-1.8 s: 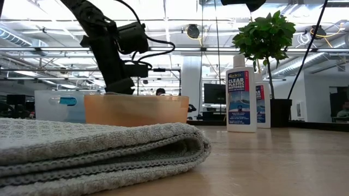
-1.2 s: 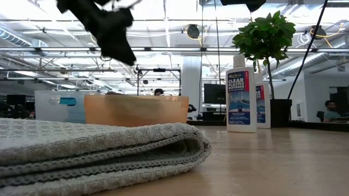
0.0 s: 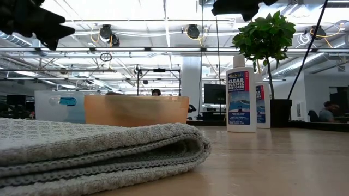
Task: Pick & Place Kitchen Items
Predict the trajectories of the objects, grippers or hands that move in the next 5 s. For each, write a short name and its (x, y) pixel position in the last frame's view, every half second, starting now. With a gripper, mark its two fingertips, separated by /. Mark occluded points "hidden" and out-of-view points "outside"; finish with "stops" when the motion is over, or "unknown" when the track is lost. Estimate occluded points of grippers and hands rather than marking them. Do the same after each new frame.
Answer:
gray waffle towel: (94, 152) (94, 152) (94, 152) (94, 152) (94, 152) (93, 153) (97, 152) (117, 144) (117, 144) (116, 144) (113, 144)
robot's left gripper: (75, 31)/(65, 21) (76, 35)/(67, 25) (82, 43)/(73, 34) (82, 47)/(73, 38) (82, 47)/(73, 38) (82, 47)/(73, 39) (82, 48)/(73, 39) (82, 49)/(73, 40) (83, 57)/(74, 49) (85, 60)/(77, 53) (86, 60)/(77, 52)
robot's right gripper: (212, 1)/(211, 5) (208, 2)/(208, 4) outside outside outside (111, 59)/(111, 65) (147, 147)/(146, 147) (188, 88)/(188, 88) (195, 62)/(200, 70) (198, 107)/(212, 127) (192, 118)/(207, 141)

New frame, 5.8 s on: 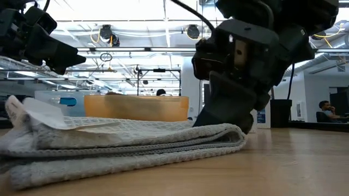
gray waffle towel: (106, 145) (160, 100) (171, 81) (168, 91) (160, 89) (153, 89) (148, 89) (143, 87) (142, 84) (144, 82) (147, 81)
robot's left gripper: (86, 60)/(77, 52) (87, 35)/(77, 21) (100, 19)/(90, 1) (132, 3)/outside (168, 6)/outside (171, 22)/outside (174, 13)/outside (177, 19)/outside outside (177, 19)/outside (173, 32)/(158, 7)
robot's right gripper: (199, 152)/(200, 153) (198, 54)/(198, 55) (196, 13)/(196, 13) (190, 41)/(190, 41) (184, 31)/(184, 31) (182, 27)/(182, 27) (180, 28)/(180, 28) (176, 26)/(176, 26) (180, 24)/(180, 24) (176, 18)/(176, 18) (171, 10)/(171, 10)

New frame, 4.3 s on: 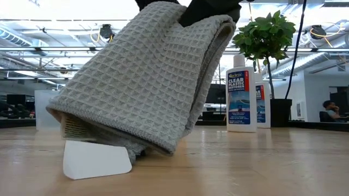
gray waffle towel: (143, 82) (146, 81) (148, 81) (139, 62) (136, 38) (138, 26) (140, 39) (146, 56) (147, 75) (145, 91) (143, 98)
robot's left gripper: (177, 5)/outside (177, 31)/(166, 11) (173, 39)/(160, 15) (169, 27)/(168, 25) outside (137, 4)/(136, 3) outside (145, 31)/(144, 30) (151, 62)/(151, 61) (147, 89)/(147, 88) (138, 94)/(140, 94)
robot's right gripper: (179, 21)/(179, 21) (176, 18)/(176, 18) (173, 13)/(173, 13) (181, 13)/(181, 13) outside outside outside outside stops

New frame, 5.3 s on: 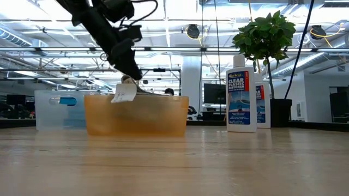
white plastic restorer bottle: (241, 96) (241, 96) (241, 96) (241, 96) (241, 96) (241, 96) (241, 96) (241, 96) (240, 97) (236, 97) (233, 96)
robot's left gripper: (138, 80)/(142, 79) (131, 112)/(129, 111) (140, 84)/(140, 79) (108, 34)/(104, 23) (88, 37)/(82, 25) (97, 41)/(92, 29) (103, 58)/(99, 47) (116, 54)/(114, 42) (131, 46)/(130, 33) (140, 45)/(141, 32) (142, 41)/(142, 30)
robot's right gripper: outside outside outside outside (267, 15)/(265, 18) (286, 102)/(287, 100) (274, 121)/(283, 115) (251, 129)/(259, 127) (240, 128)/(246, 127) (237, 137)/(243, 134) (227, 129)/(230, 128)

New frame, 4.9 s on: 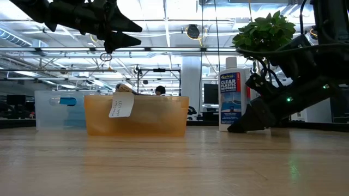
white plastic restorer bottle: (233, 97) (231, 93) (207, 82) (197, 81) (197, 81) (197, 81) (189, 72) (158, 49) (136, 84) (127, 99) (127, 101)
robot's left gripper: (142, 42)/(142, 30) (143, 37)/(144, 25) (157, 24)/(157, 12) (187, 40)/(184, 29) (189, 52)/(188, 44) (192, 46)/(191, 38) (185, 37)/(185, 33) (146, 17)/(148, 15) (129, 57)/(132, 56) (126, 83)/(129, 83) (122, 79)/(130, 77)
robot's right gripper: (227, 130)/(231, 129) (225, 124)/(227, 123) (205, 113)/(206, 113) (200, 115)/(201, 114) (199, 113)/(200, 112) (199, 113)/(200, 113) (199, 108)/(201, 108) (213, 80)/(215, 86) (214, 79)/(216, 85) stops

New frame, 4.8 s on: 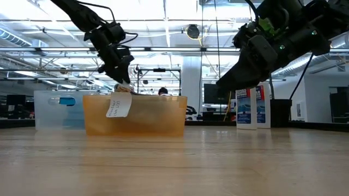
white plastic restorer bottle: (246, 101) (246, 101) (246, 101) (246, 101) (246, 101) (245, 101) (238, 100) (229, 98) (222, 96) stops
robot's left gripper: (124, 84)/(129, 83) (115, 61)/(125, 57) (119, 52)/(122, 43) (123, 58)/(124, 48) (124, 56)/(124, 46) (124, 56)/(124, 45) (124, 56)/(124, 45) (124, 57)/(124, 44) (126, 59)/(126, 44) (150, 42)/(146, 23) (190, 22)/(186, 3)
robot's right gripper: (214, 79)/(216, 85) (236, 79)/(238, 85) (265, 110)/(272, 111) (259, 119)/(267, 119) (249, 126)/(258, 126) (239, 129)/(250, 128) (238, 130)/(244, 129) (227, 137)/(227, 136) (231, 140)/(229, 139) stops

